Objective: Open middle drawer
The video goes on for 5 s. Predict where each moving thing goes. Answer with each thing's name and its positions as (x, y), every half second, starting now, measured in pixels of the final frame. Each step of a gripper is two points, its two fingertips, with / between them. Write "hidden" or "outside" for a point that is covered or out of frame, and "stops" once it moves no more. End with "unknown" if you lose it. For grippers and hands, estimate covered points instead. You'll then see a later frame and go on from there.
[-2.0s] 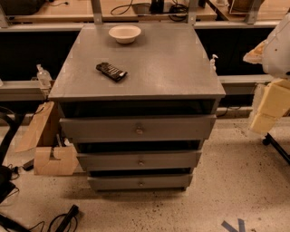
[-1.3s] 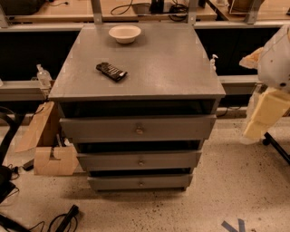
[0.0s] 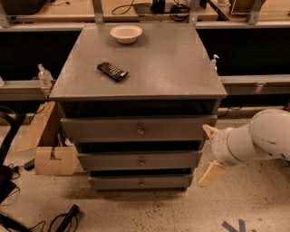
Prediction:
robot gripper: (203, 126)/(201, 185) (204, 121)/(199, 179) (202, 123)/(197, 181) (200, 132)/(195, 186) (196, 137)/(193, 188) (192, 141)/(192, 189) (188, 147)/(191, 193) (186, 148)/(190, 193) (182, 147)/(186, 191) (180, 148)/(183, 186) (179, 150)/(182, 181)

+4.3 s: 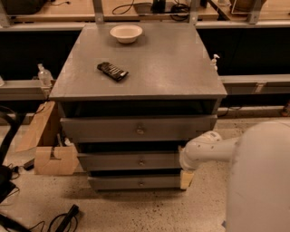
gray drawer with round knob: (140, 158) (140, 160) (140, 162) (140, 165) (140, 167) (140, 170) stops
robot gripper: (180, 147)/(184, 188) (179, 149)/(182, 183) (179, 152)/(181, 178) (179, 154)/(181, 176) (179, 157)/(182, 180) (179, 161)/(181, 184) (179, 163)/(181, 186) (179, 163)/(182, 187) (182, 163)/(186, 191) (184, 162)/(189, 198) (181, 159)/(189, 207)

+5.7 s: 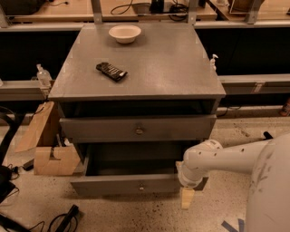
gray drawer with round knob: (140, 171) (140, 171) (140, 173) (140, 176) (140, 179) (140, 182) (140, 184) (140, 185) stops
robot gripper: (177, 162)/(184, 208) (176, 169)/(182, 199) (177, 174)/(181, 198) (178, 177)/(182, 201) (180, 180)/(182, 204) (180, 182)/(182, 207) (180, 185)/(183, 210) (180, 187)/(183, 214) (179, 190)/(183, 218) (179, 191)/(183, 221) (179, 191)/(183, 221)

